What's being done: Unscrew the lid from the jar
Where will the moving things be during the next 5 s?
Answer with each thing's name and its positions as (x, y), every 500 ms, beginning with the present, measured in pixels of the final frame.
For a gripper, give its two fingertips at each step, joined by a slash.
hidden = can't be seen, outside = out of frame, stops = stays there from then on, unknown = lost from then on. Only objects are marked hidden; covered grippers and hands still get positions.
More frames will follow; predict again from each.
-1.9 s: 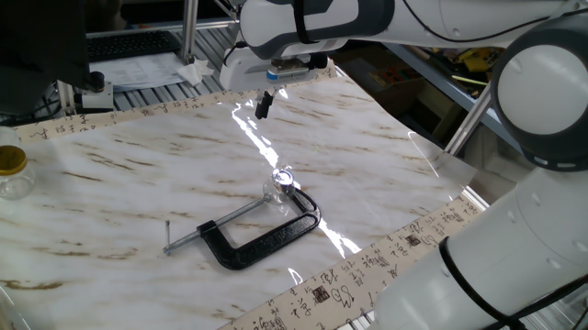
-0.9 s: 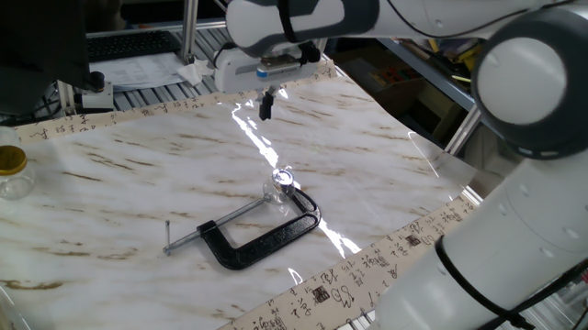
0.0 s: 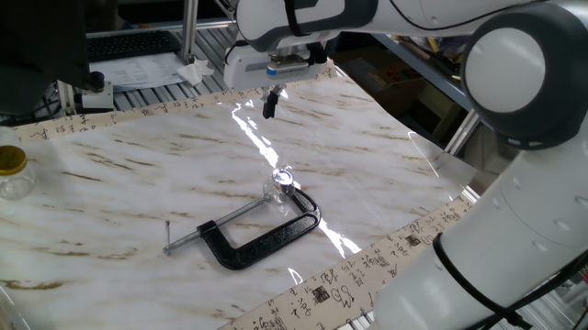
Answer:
robot gripper: (266, 117)/(271, 116) (266, 118)/(270, 117) (266, 118)/(270, 117) (266, 118)/(270, 117) (265, 119)/(269, 118) (276, 136)/(280, 135) (287, 151)/(292, 150) (288, 159)/(293, 158) (285, 162)/(289, 161) stops

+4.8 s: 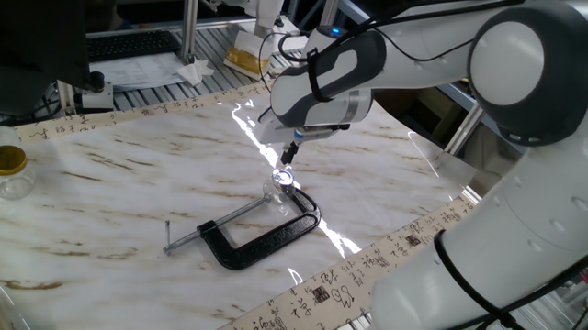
robot gripper: (283, 163)/(288, 162) (284, 164)/(288, 163) (284, 165)/(288, 164) (284, 164)/(288, 163) (279, 165)/(293, 163) (272, 165)/(299, 162) (267, 166)/(303, 161) (266, 170)/(301, 166) (262, 178)/(298, 174) stops

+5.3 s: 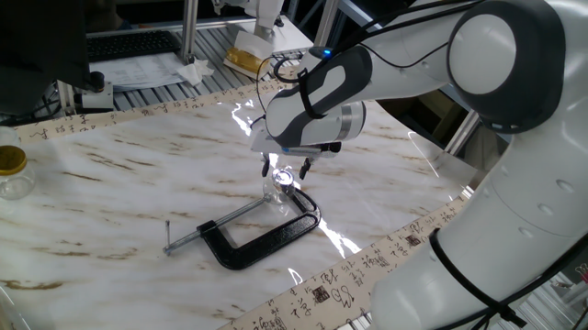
robot gripper: (264, 176)/(301, 178) (264, 173)/(301, 182) (264, 169)/(300, 185) (266, 167)/(299, 187) (268, 165)/(296, 189) stops

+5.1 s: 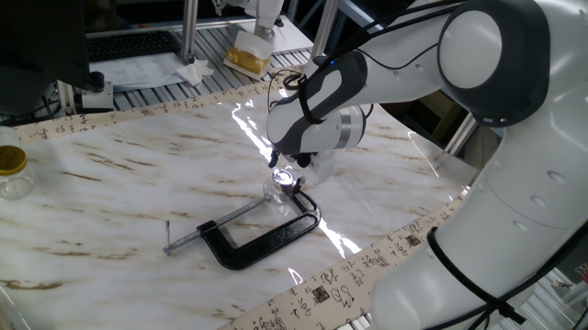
robot gripper: (271, 167)/(294, 192) (272, 168)/(295, 193) (272, 169)/(296, 194) (275, 171)/(293, 191) (276, 171)/(291, 189) (276, 172)/(291, 188) (274, 173)/(293, 187) (273, 174)/(294, 187) (272, 175)/(295, 186) stops

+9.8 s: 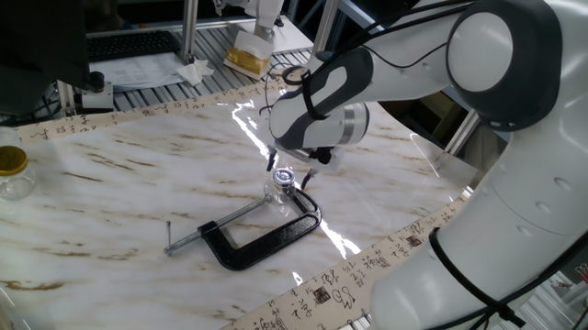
robot gripper: (268, 171)/(302, 189) (271, 167)/(300, 190) (274, 164)/(297, 191) (277, 161)/(293, 192) (279, 162)/(292, 193) (278, 163)/(292, 193) stops

